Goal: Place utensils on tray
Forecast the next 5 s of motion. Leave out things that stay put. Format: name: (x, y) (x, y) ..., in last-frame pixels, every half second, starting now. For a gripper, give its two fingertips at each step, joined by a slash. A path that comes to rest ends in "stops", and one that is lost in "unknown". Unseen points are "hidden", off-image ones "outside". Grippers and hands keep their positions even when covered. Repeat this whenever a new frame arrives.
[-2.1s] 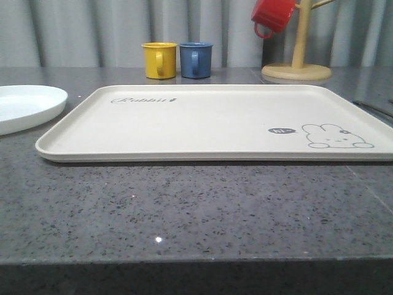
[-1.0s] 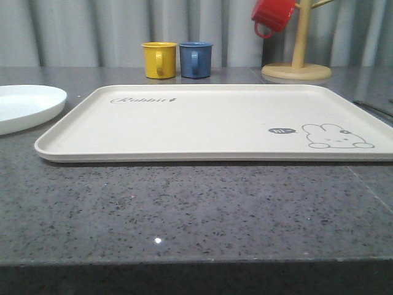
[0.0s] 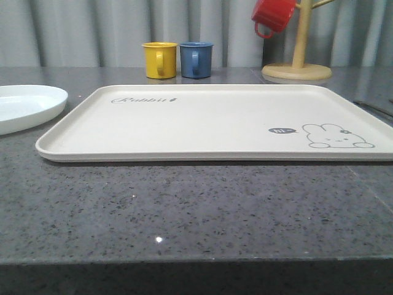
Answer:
white round plate: (1, 109) (1, 109) (1, 109) (3, 109) (10, 109) (77, 98) (133, 98) (150, 117) stops
robot's left gripper: outside outside outside outside outside outside (100, 78)/(101, 78) (99, 97)/(114, 93) outside outside outside

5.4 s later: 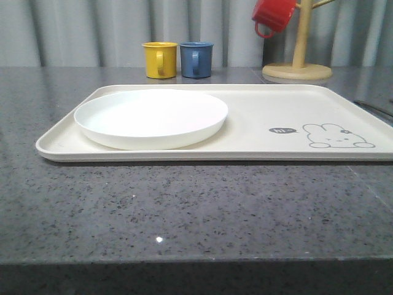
metal fork: (386, 114) (386, 114) (386, 114) (386, 114) (360, 93) (300, 47) (285, 80) (271, 114) (268, 120) stops
robot's right gripper: outside outside outside outside outside (284, 43)/(289, 43) (264, 101)/(270, 102) (253, 104)/(277, 107) (347, 21)/(376, 16) outside outside

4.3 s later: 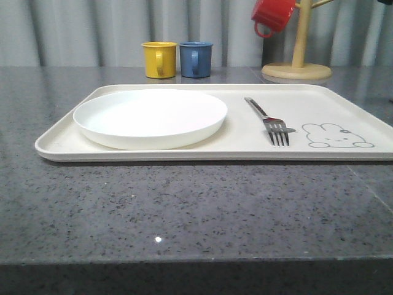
pair of metal chopsticks: hidden hidden hidden (317, 84) (314, 102) (308, 117) (305, 121) stops
robot's right gripper: outside outside outside (353, 85)/(364, 87) (324, 115)/(336, 118) (315, 114)/(344, 121) (358, 56)/(391, 57) outside outside outside outside

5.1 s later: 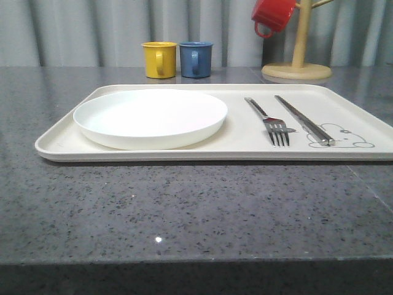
metal spoon: hidden (341, 93) (347, 120) stops
robot's right gripper: outside (338, 85)/(343, 86) (339, 107)/(355, 109) (325, 47)/(349, 48) outside outside outside outside stops

